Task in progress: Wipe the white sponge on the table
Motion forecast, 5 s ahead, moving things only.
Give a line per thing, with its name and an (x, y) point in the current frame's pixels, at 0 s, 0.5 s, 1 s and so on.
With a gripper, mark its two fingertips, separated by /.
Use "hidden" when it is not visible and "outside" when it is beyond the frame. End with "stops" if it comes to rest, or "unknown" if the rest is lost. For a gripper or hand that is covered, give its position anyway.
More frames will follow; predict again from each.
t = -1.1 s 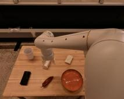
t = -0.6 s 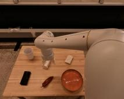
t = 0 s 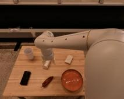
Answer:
robot's right gripper: (43, 65)/(56, 64) (43, 65)/(56, 64) (43, 65)/(56, 64) (43, 65)/(56, 64) (47, 62)/(58, 61) (56, 55)/(66, 55) (62, 53)/(72, 54) (64, 54)/(73, 55) (66, 55)/(75, 57) (68, 56)/(73, 58) (69, 57)/(70, 57)

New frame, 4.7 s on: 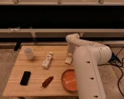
white sponge: (69, 60) (66, 60) (63, 61) (61, 63) (59, 65) (65, 66) (70, 65) (68, 62) (65, 60) (61, 61) (56, 62)
robot's right gripper: (69, 57)/(71, 57) (67, 56)/(68, 57) (63, 56)/(63, 57) (59, 58)/(60, 58) (58, 60)/(59, 60) (64, 62)/(65, 63) (70, 62)/(71, 62) (71, 58)/(71, 58) (65, 55)/(66, 55) (58, 55)/(59, 55) (54, 58)/(58, 57)

